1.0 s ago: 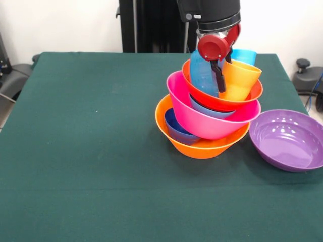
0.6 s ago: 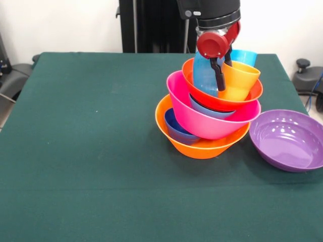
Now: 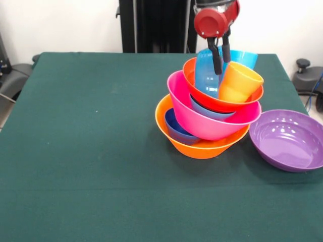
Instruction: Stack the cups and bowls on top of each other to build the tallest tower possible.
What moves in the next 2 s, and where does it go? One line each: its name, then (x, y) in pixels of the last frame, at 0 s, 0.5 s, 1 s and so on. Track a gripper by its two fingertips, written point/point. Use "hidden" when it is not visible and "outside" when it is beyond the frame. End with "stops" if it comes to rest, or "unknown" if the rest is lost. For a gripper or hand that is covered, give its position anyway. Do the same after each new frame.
translucent blue bowl: (209, 73) (209, 69) (212, 66) stops
gripper: (229, 61)/(223, 70) (229, 45)/(222, 53) (242, 29)/(235, 37) (265, 21)/(259, 29) (284, 19)/(281, 27)

